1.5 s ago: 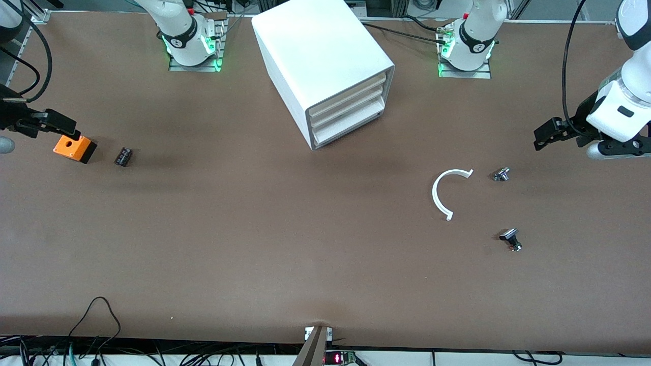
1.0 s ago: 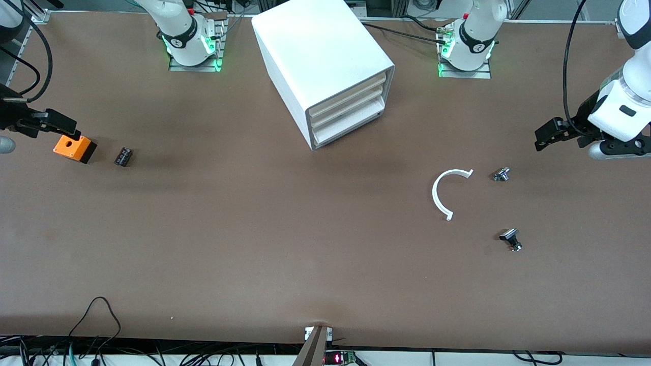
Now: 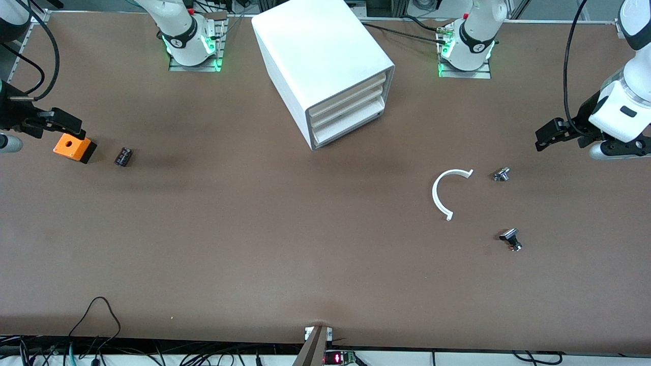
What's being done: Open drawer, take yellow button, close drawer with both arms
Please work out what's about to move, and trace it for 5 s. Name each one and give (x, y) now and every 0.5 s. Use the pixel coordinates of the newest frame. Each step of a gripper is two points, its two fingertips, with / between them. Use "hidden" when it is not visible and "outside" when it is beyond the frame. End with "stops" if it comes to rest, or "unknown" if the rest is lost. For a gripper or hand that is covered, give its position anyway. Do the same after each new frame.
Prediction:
robot's left gripper: (538, 148)/(578, 145) (538, 148)/(577, 146) (538, 149)/(576, 146) (532, 150)/(570, 148) (497, 159)/(531, 159) (447, 148)/(472, 148) (399, 119)/(419, 122) (376, 100)/(390, 106) (359, 86)/(372, 93) (348, 83)/(357, 87) (363, 101)/(367, 103)
robot's right gripper: (43, 135)/(82, 136) (42, 134)/(82, 136) (42, 134)/(82, 136) (43, 134)/(82, 135) (49, 123)/(88, 124) (72, 124)/(111, 122) (80, 128)/(119, 125) (82, 135)/(121, 132) (82, 137)/(120, 134) (80, 140)/(118, 138) (86, 150)/(124, 147)

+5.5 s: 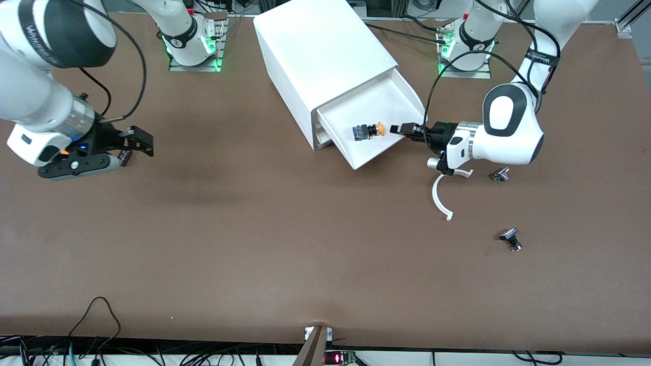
robot's left gripper: (390, 130)/(393, 131) (394, 133)/(403, 137) (412, 137)/(429, 149) (468, 148)/(496, 163) (526, 152)/(564, 165) (546, 143)/(586, 150) (552, 138)/(591, 140) (552, 137)/(591, 138) (559, 138)/(598, 140) (564, 154)/(603, 155) (582, 154)/(621, 153)
robot's right gripper: (113, 160)/(150, 153) (135, 169)/(171, 160) (137, 169)/(173, 161) (173, 177)/(207, 162) (238, 171)/(267, 149) (302, 158)/(321, 131) (340, 143)/(348, 114) (347, 142)/(349, 113) (353, 140)/(352, 113) (356, 135)/(355, 118) (355, 133)/(355, 121)

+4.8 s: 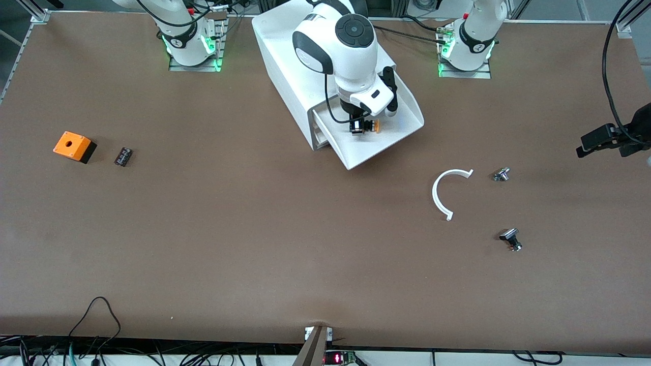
yellow push button with black body: (364, 126) (366, 119) (337, 144) (300, 170) (255, 196) (187, 204) (163, 193) (158, 185) (155, 178) (153, 172) (150, 170)
robot's right gripper: (356, 133)/(355, 121) (357, 128)/(356, 116) (331, 147)/(333, 133) (288, 172)/(295, 160) (241, 191)/(253, 182) (172, 199)/(185, 194) (154, 184)/(167, 181) (141, 175)/(154, 172) (147, 170)/(159, 168) (144, 167)/(155, 163) (139, 167)/(153, 162)

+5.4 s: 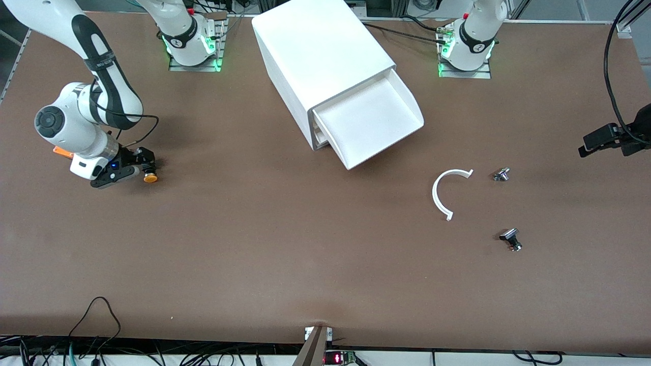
white top drawer: (368, 118) (368, 118) (368, 118) (368, 118) (368, 118) (368, 118) (368, 118) (368, 118) (362, 111) (344, 87) (336, 77)
robot's left gripper: (582, 154)/(621, 153) (582, 154)/(621, 153) (581, 155)/(620, 154) (571, 154)/(609, 154) (570, 152)/(608, 152) (543, 156)/(579, 154) (473, 173)/(503, 164) (408, 172)/(432, 159) (385, 155)/(409, 143) (360, 128)/(384, 117) (351, 108)/(377, 100)
robot's right gripper: (126, 174)/(151, 165) (118, 189)/(146, 178) (117, 188)/(146, 179) (118, 187)/(149, 182) (147, 178)/(177, 182) (94, 166)/(129, 174) (37, 156)/(76, 165) outside/(33, 137) (14, 115)/(54, 120) (30, 114)/(70, 119) (32, 115)/(72, 120)

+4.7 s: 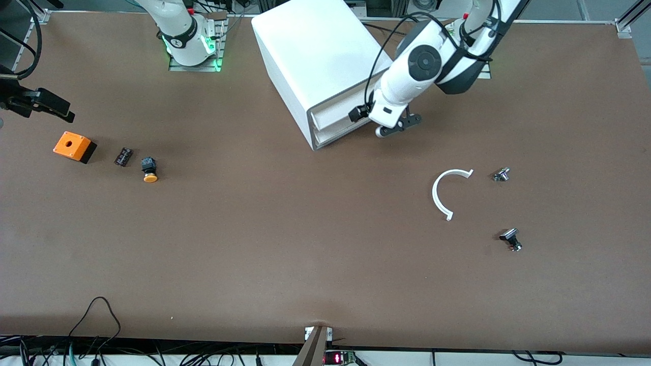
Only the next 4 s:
robot's left gripper: (353, 117)/(378, 108) (351, 105)/(377, 97) (373, 125)/(399, 119) (436, 154)/(464, 152) (504, 145)/(539, 147) (519, 135)/(556, 137) (518, 135)/(555, 137) (522, 136)/(560, 137) (533, 145)/(571, 146)
robot's right gripper: (31, 114)/(71, 119) (32, 116)/(72, 121) (32, 116)/(72, 121) (38, 119)/(78, 123) (41, 121)/(80, 125) (41, 121)/(80, 125) (41, 121)/(80, 126) (45, 121)/(83, 125) (50, 116)/(87, 120)

